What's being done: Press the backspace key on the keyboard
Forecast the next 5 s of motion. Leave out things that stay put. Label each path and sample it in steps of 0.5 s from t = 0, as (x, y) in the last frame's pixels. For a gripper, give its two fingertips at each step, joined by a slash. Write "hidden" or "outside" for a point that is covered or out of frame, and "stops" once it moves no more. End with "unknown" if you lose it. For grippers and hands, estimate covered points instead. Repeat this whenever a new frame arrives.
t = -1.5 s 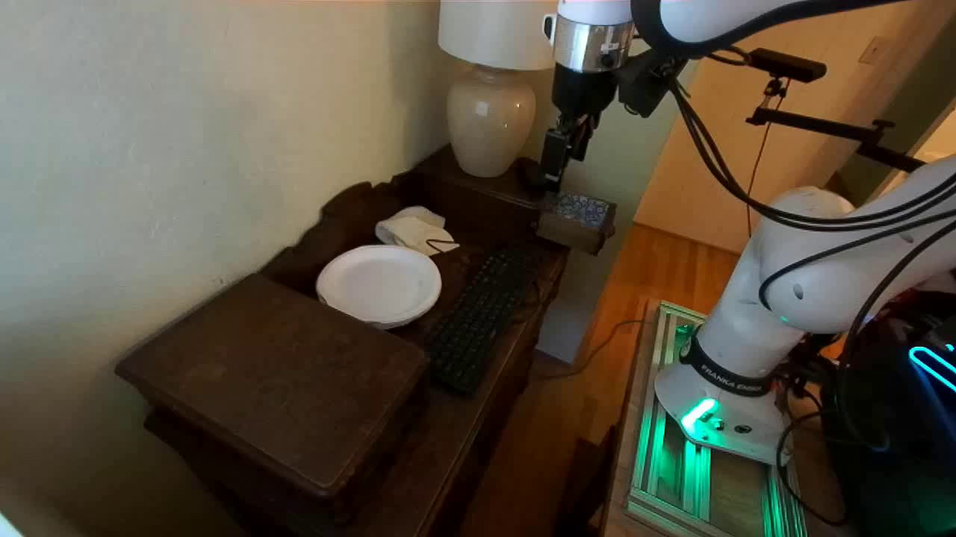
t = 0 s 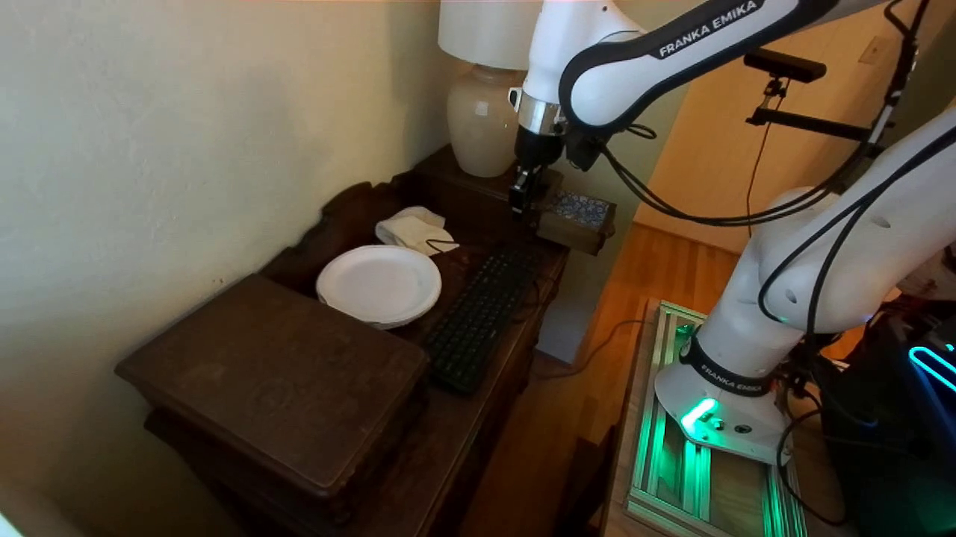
gripper: (523, 210)/(516, 218) (504, 233)/(504, 234) (504, 248)/(504, 248) (500, 251)/(500, 251) (492, 263)/(492, 264) (493, 269)/(493, 269) (492, 270)/(492, 270) (490, 274)/(490, 274) (489, 278)/(489, 278) (484, 272)/(484, 272) (487, 262)/(487, 262)

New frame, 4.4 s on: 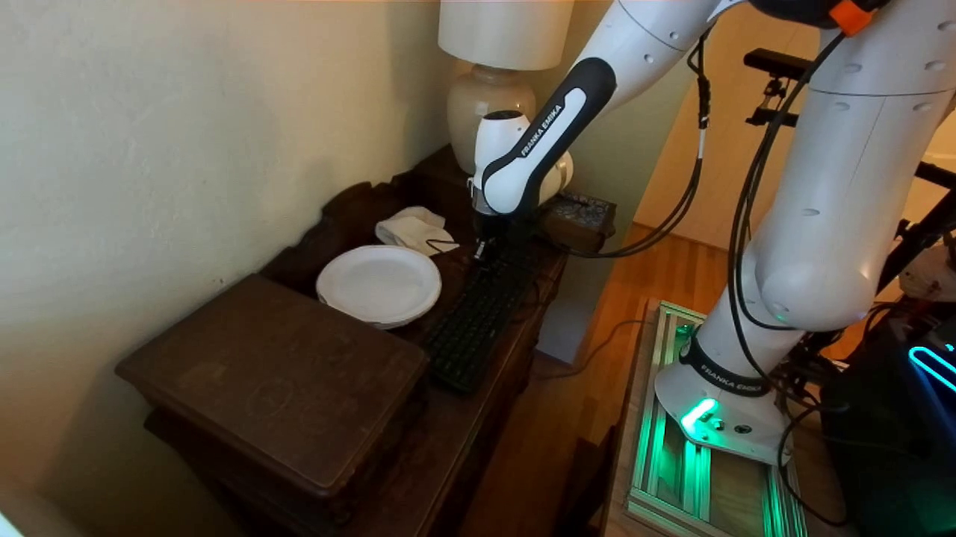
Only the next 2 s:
gripper: (487, 275)/(487, 275) (484, 264)/(484, 264) (497, 237)/(493, 240) (520, 199)/(507, 214) (528, 187)/(512, 208)

